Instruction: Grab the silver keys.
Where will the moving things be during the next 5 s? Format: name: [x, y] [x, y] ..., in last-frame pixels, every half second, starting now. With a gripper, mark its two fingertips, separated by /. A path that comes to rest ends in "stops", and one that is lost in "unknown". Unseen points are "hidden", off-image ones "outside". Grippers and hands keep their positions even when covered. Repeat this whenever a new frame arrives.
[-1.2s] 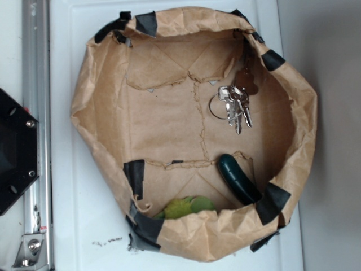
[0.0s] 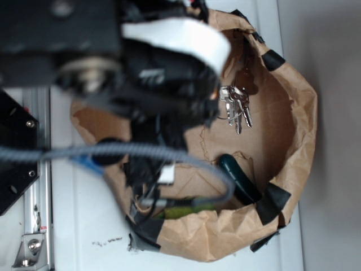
black robot gripper: [161, 48]/[158, 116] [176, 65]/[171, 124] [192, 82]/[183, 133] [206, 82]/[200, 130] [221, 82]/[217, 128] [227, 87]/[222, 130] [227, 96]/[219, 134] [227, 97]/[219, 135] [233, 98]/[224, 135] [239, 103]/[232, 133] [237, 114]/[235, 125]

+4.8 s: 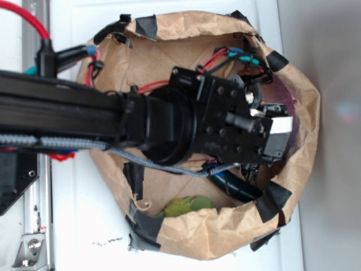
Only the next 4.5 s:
black robot gripper: [238, 112]/[235, 126] [237, 116]/[235, 123] [236, 115]/[234, 123] [224, 89]/[224, 97] [220, 86]/[220, 94] [206, 81]/[207, 89] [177, 73]/[179, 82] [188, 80]/[190, 90] [200, 88]/[201, 97] [184, 93]/[184, 103]

